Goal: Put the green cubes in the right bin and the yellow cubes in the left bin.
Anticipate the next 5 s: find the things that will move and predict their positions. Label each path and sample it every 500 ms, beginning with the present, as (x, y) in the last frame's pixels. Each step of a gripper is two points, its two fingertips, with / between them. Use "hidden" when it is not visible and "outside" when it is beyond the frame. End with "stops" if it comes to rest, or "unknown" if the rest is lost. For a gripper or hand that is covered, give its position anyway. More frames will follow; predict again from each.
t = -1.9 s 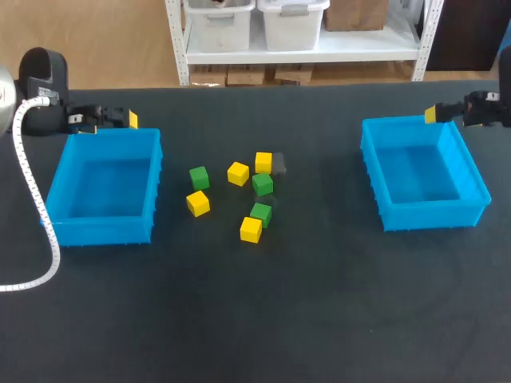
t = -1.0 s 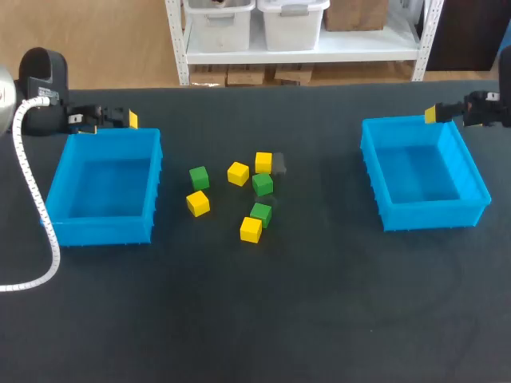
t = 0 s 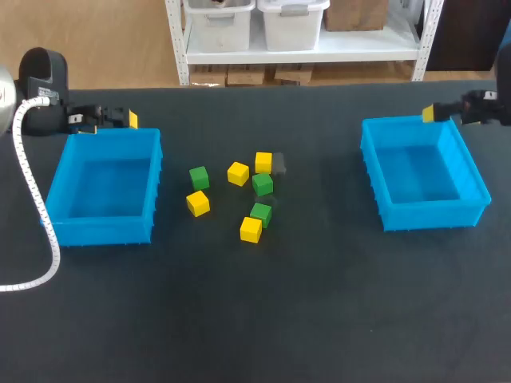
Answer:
green cube: (263, 184) (263, 184) (263, 184) (263, 184) (263, 184) (268, 176) (275, 165) (282, 155) (318, 159) (355, 164) (391, 168)
robot's right gripper: (427, 117)/(463, 119) (393, 115)/(430, 111) (336, 132)/(377, 124) (286, 171)/(325, 156) (261, 186)/(300, 171) (247, 190)/(286, 175) (258, 189)/(274, 183) (273, 161)/(287, 156) (340, 133)/(356, 131) (393, 149)/(410, 148) (367, 142)/(408, 137)

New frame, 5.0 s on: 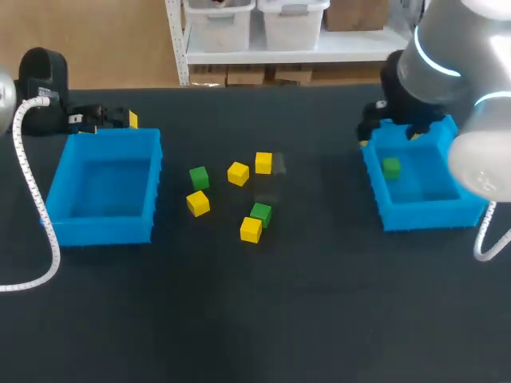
green cube: (260, 215) (260, 215) (260, 215) (260, 215) (260, 215) (263, 210) (270, 198) (277, 186) (339, 147) (406, 142) (425, 158)
yellow cube: (251, 230) (251, 230) (251, 230) (251, 230) (250, 229) (246, 229) (241, 228) (236, 227) stops
robot's right gripper: (367, 142)/(408, 137) (315, 172)/(353, 150) (295, 207)/(318, 173) (274, 222)/(295, 188) (272, 226)/(293, 192) (259, 227)/(282, 193) (260, 222)/(277, 197) (270, 191)/(280, 180) (328, 147)/(341, 138) (402, 147)/(418, 142) (412, 155)/(432, 149)

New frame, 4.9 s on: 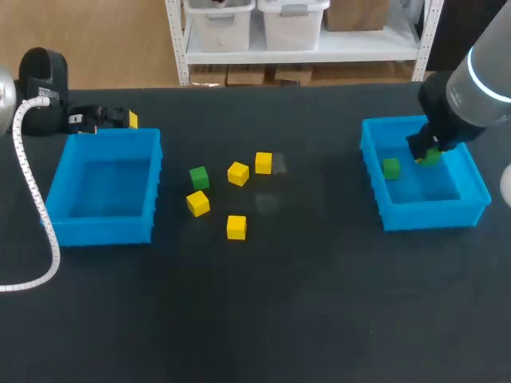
green cube: (429, 155) (412, 169) hidden hidden hidden hidden hidden hidden hidden hidden hidden
green cube: (200, 178) (200, 178) (200, 178) (200, 178) (200, 178) (200, 178) (202, 175) (204, 172) (206, 169) (250, 129) (321, 130)
robot's right gripper: (418, 158)/(434, 153) (363, 133)/(403, 117) (298, 142)/(335, 123) (248, 148)/(283, 129) (219, 159)/(253, 139) (201, 166)/(236, 149) (184, 177)/(222, 161) (191, 187)/(219, 175) (199, 175)/(213, 168) (242, 137)/(256, 131) (329, 116)/(345, 113)

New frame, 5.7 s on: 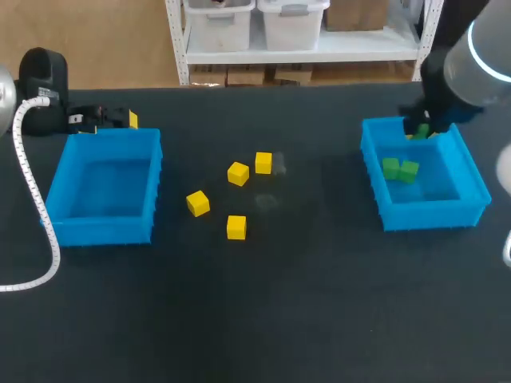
green cube: (420, 131) (417, 146) (410, 158) stops
robot's left gripper: (94, 129)/(132, 124) (94, 129)/(132, 124) (94, 129)/(132, 124) (94, 129)/(132, 124) (126, 120)/(163, 125) (174, 113)/(201, 131) (187, 151)/(206, 176) (190, 176)/(210, 205) (186, 193)/(206, 225) (185, 191)/(206, 222) (192, 195)/(202, 207)
robot's right gripper: (410, 135)/(426, 134) (414, 144)/(431, 144) (404, 146)/(437, 143) (398, 146)/(444, 143) stops

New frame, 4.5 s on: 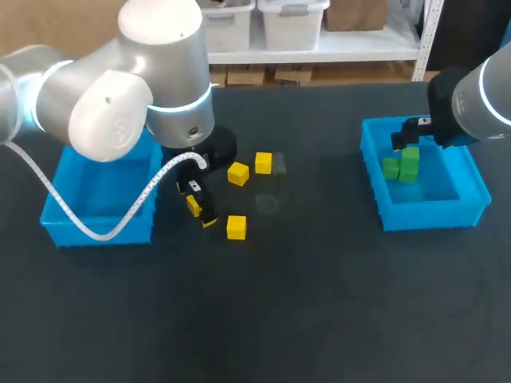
yellow cube: (198, 203) (195, 202) (182, 147) (160, 154) (135, 175) (120, 188) stops
robot's left gripper: (185, 191)/(206, 222) (192, 195)/(202, 207) (187, 145)/(198, 153) (119, 121)/(133, 128) (95, 163)/(112, 170) (117, 123)/(153, 145) (178, 116)/(206, 144) (209, 133)/(239, 159) (213, 148)/(249, 168) (218, 158)/(254, 178) (223, 170)/(247, 184)

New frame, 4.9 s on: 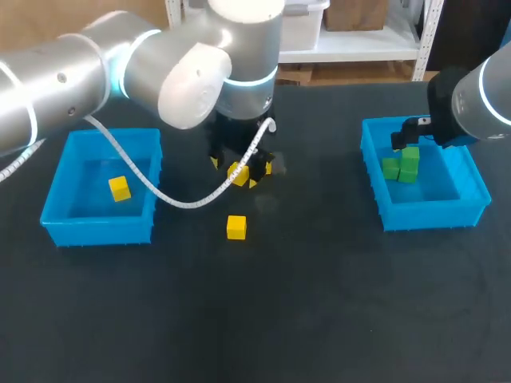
yellow cube: (238, 174) (238, 166) (214, 124) (153, 122) (106, 134) (95, 156) (91, 164) stops
robot's left gripper: (219, 166)/(249, 183) (230, 165)/(243, 172) (206, 123)/(220, 128) (137, 108)/(153, 111) (98, 139)/(114, 141) (82, 149)/(115, 153) (129, 107)/(168, 124) (188, 105)/(210, 132) (234, 113)/(239, 145) (255, 130)/(253, 162) (260, 140)/(258, 172)

